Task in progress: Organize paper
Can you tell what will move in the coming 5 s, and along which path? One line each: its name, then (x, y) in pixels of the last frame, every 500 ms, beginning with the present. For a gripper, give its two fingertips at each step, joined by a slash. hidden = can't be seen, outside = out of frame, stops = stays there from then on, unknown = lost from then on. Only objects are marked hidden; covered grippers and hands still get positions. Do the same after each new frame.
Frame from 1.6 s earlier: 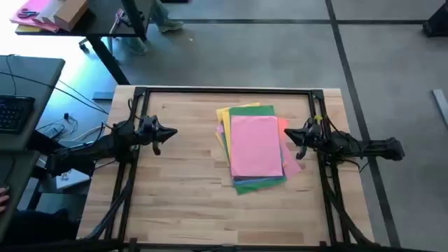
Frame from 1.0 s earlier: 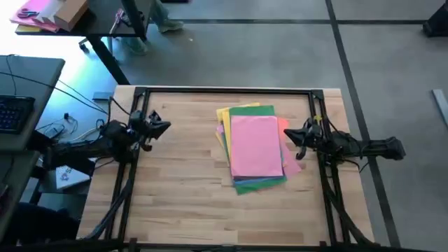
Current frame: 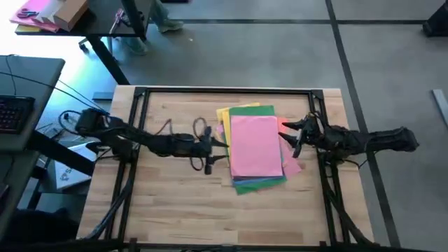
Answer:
left gripper: (229, 156)/(229, 146) (232, 160)/(231, 150) (236, 162)/(233, 153) (238, 162)/(236, 155) (240, 163)/(238, 159) (239, 164)/(238, 162) (238, 163)/(238, 161) (238, 163)/(237, 160) (237, 162)/(236, 159) (237, 163)/(236, 161) (237, 165)/(236, 163)
right gripper: (278, 133)/(282, 124) (276, 135)/(280, 126) (274, 137)/(278, 127) (272, 141)/(276, 132) (273, 149)/(276, 140) (279, 152)/(281, 144) (280, 155)/(281, 148) (281, 156)/(282, 149) (281, 156)/(282, 150) (278, 157)/(278, 152) (277, 157)/(277, 153)

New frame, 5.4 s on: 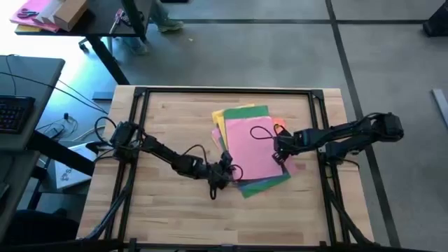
pink paper sheet: (251, 148) (225, 137) (199, 127) (176, 121) (169, 131) (168, 133) (160, 134) (165, 130) (171, 128) (177, 120) (188, 143)
left gripper: (235, 169)/(234, 167) (222, 159)/(221, 157) (209, 149)/(208, 148) (197, 143)/(197, 142) (191, 152)/(191, 150) (192, 154)/(192, 153) (179, 155)/(179, 154) (186, 150)/(186, 149) (192, 146)/(192, 145) (195, 129)/(195, 127) (196, 139)/(196, 137)

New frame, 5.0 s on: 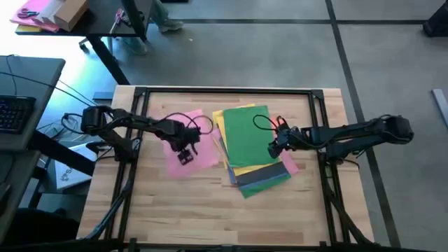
pink paper sheet: (188, 143) (178, 140) (167, 139) (167, 138) (168, 131) (170, 125) (170, 122) stops
left gripper: (196, 139)/(196, 137) (190, 139)/(190, 138) (180, 143)/(180, 142) (181, 143)/(181, 141) (182, 136)/(182, 135) (182, 129)/(182, 128) (182, 128)/(182, 126) (182, 127)/(182, 126) (181, 128)/(181, 127) (181, 127)/(181, 126) (179, 125)/(179, 122)
right gripper: (279, 153)/(280, 147) (279, 153)/(280, 147) (279, 153)/(280, 147) (279, 153)/(280, 147) (279, 153)/(280, 147) (279, 153)/(280, 147) (276, 155)/(277, 148) (272, 157)/(273, 149) (272, 157)/(272, 149) stops

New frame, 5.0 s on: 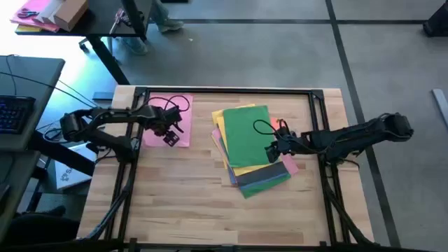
left gripper: (179, 125)/(179, 122) (188, 130)/(185, 120) (204, 141)/(203, 129) (200, 143)/(199, 131) (193, 144)/(192, 133) (192, 148)/(191, 137) stops
right gripper: (271, 157)/(270, 148) (266, 156)/(260, 147) (242, 166)/(237, 157) (225, 167)/(223, 159) (219, 161)/(219, 153) (221, 159)/(221, 151) (234, 161)/(233, 153) (249, 157)/(247, 149) (256, 153)/(255, 145) (261, 150)/(261, 142) (266, 155)/(265, 148)

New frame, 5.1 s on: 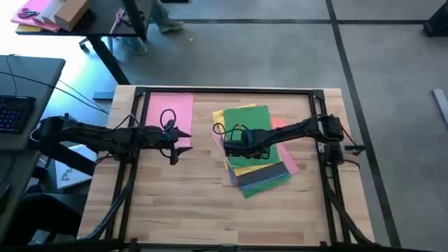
green paper sheet: (250, 136) (250, 136) (250, 136) (250, 136) (250, 136) (248, 138) (245, 144) (243, 146) stops
left gripper: (193, 148)/(192, 136) (197, 143)/(195, 132) (197, 139)/(195, 129) (195, 155)/(193, 143) (202, 169)/(200, 158) (215, 176)/(212, 165) (220, 179)/(217, 167) (220, 179)/(217, 168) (220, 180)/(217, 170) (219, 182)/(218, 173) (219, 184)/(219, 176)
right gripper: (267, 157)/(265, 149) (256, 155)/(255, 148) (248, 155)/(246, 148) (246, 165)/(245, 159) (258, 167)/(257, 163) (258, 168)/(256, 165) (253, 172)/(251, 170) stops

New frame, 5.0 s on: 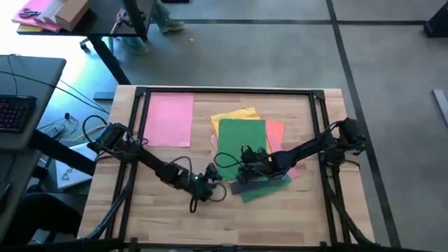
green paper sheet: (242, 149) (242, 149) (240, 151) (220, 162) (176, 182) (161, 193) (155, 202) (154, 204) (154, 202) (160, 199) (165, 195)
left gripper: (219, 184)/(219, 176) (222, 174)/(221, 169) (219, 171)/(219, 169) (201, 183)/(200, 181) (162, 206)/(162, 205) (146, 215)/(145, 214) (136, 221)/(135, 219) (135, 222)/(135, 220) (144, 221)/(145, 216) (158, 216)/(160, 209) (167, 211)/(169, 204)
right gripper: (250, 174)/(249, 172) (249, 174)/(248, 172) (248, 176)/(246, 172) (246, 180)/(243, 173) (246, 180)/(242, 173) (246, 181)/(240, 173) (246, 181)/(239, 174) (246, 181)/(239, 173) (246, 181)/(240, 173) (247, 183)/(241, 175) (248, 185)/(242, 178)

